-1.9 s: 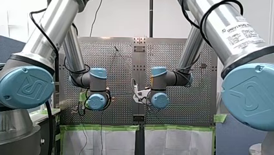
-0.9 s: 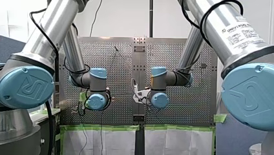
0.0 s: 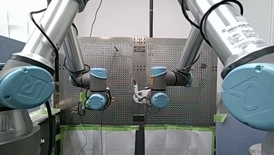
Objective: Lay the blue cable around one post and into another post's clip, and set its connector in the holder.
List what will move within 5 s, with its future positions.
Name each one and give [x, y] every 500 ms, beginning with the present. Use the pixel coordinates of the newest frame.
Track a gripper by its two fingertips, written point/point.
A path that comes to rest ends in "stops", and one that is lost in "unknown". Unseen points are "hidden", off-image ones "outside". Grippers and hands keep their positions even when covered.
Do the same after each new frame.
blue cable: [106, 112] [106, 112] [106, 112] [106, 112] [106, 112] [106, 112] [106, 113] [106, 112] [108, 109] [108, 101] [107, 94]
left gripper: [107, 94]/[107, 96] [107, 94]/[107, 96] [107, 94]/[107, 96] [107, 94]/[107, 96] [107, 94]/[107, 96] [107, 95]/[107, 98] [107, 97]/[107, 100] [107, 97]/[107, 100] [110, 90]/[110, 92] [112, 77]/[112, 79] [111, 63]/[111, 65]
right gripper: [153, 93]/[153, 95] [153, 93]/[153, 95] [153, 93]/[153, 95] [153, 93]/[153, 95] [153, 93]/[153, 95] [153, 91]/[153, 94] [153, 90]/[153, 93] [152, 88]/[152, 91] [151, 81]/[151, 83] [151, 65]/[151, 67] [150, 52]/[150, 55]

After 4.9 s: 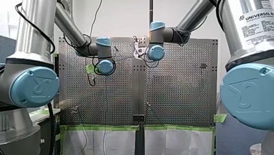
blue cable: [107, 95] [106, 91] [105, 88] [105, 86] [105, 86] [106, 86] [106, 87] [106, 89] [107, 91] [109, 91] [112, 91]
left gripper: [112, 65]/[112, 67] [109, 55]/[109, 58] [106, 46]/[106, 48] [104, 41]/[104, 43] [103, 41]/[103, 44] [101, 42]/[101, 45] [101, 45]/[101, 48] [104, 51]/[104, 54] [106, 56]/[106, 59] [107, 58]/[107, 61] [107, 58]/[107, 61]
right gripper: [151, 53]/[151, 55] [149, 49]/[149, 52] [148, 45]/[148, 48] [147, 43]/[147, 45] [148, 42]/[148, 44] [148, 41]/[148, 43] [149, 42]/[149, 45] [151, 49]/[151, 52] [152, 57]/[152, 59] [153, 65]/[153, 67] [156, 72]/[156, 75]

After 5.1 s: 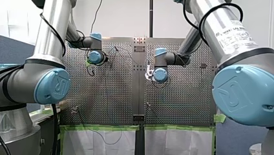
blue cable: [112, 91] [116, 90] [119, 92] [122, 93] [123, 94] stops
right gripper: [157, 74]/[157, 76] [163, 85]/[163, 88] [168, 101]/[168, 104] [177, 114]/[177, 117] [183, 121]/[183, 124] [187, 129]/[187, 131] [187, 136]/[187, 138] [186, 143]/[186, 145] [185, 141]/[185, 144] [184, 129]/[184, 132] [185, 117]/[185, 119]

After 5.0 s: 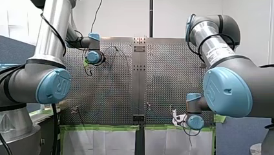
left gripper: [104, 58]/[104, 61] [106, 60]/[106, 62] [106, 61]/[106, 63] [107, 62]/[107, 65] [109, 61]/[109, 64] [108, 59]/[108, 62] [107, 53]/[108, 56] [108, 56]/[110, 59] [105, 47]/[107, 51] [102, 37]/[104, 41] [100, 33]/[102, 36]
right gripper: [185, 117]/[185, 119] [184, 104]/[184, 107] [183, 99]/[183, 102] stops

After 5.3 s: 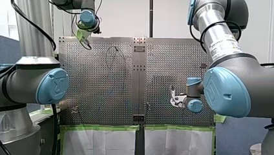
left gripper: [99, 30]/[101, 33] [100, 29]/[101, 32] [101, 30]/[101, 33] [101, 33]/[100, 35] [99, 36]/[98, 37] [99, 37]/[97, 39] stops

